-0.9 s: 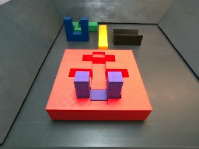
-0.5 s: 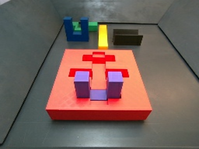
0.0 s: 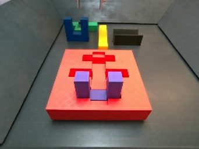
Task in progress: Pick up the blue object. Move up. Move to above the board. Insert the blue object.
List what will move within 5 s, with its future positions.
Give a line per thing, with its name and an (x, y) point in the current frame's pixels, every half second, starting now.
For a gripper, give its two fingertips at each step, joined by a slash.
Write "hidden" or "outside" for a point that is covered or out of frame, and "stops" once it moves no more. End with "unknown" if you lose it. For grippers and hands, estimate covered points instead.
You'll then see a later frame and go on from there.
blue U-shaped block: (77, 30) (77, 30) (77, 30) (77, 29) (77, 29) (77, 29) (77, 30) (78, 27) (77, 16) hidden hidden
gripper: (100, 8)/(79, 7) (96, 13)/(76, 12) (96, 19)/(76, 18) (95, 24)/(76, 22) (90, 25)/(81, 25) (89, 26)/(80, 25) (90, 26)/(82, 25) (91, 26)/(82, 25) (90, 1)/(80, 0) outside outside

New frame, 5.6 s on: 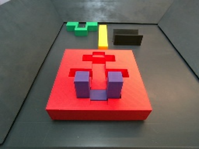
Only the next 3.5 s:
blue U-shaped block: hidden hidden (106, 19) (106, 36) (103, 41) (100, 44) (99, 49) (99, 56)
gripper: outside outside (128, 11)/(112, 11) (125, 31)/(111, 31) (120, 36)/(107, 37) (118, 38)/(105, 39) (118, 43)/(105, 43) (117, 51)/(105, 51)

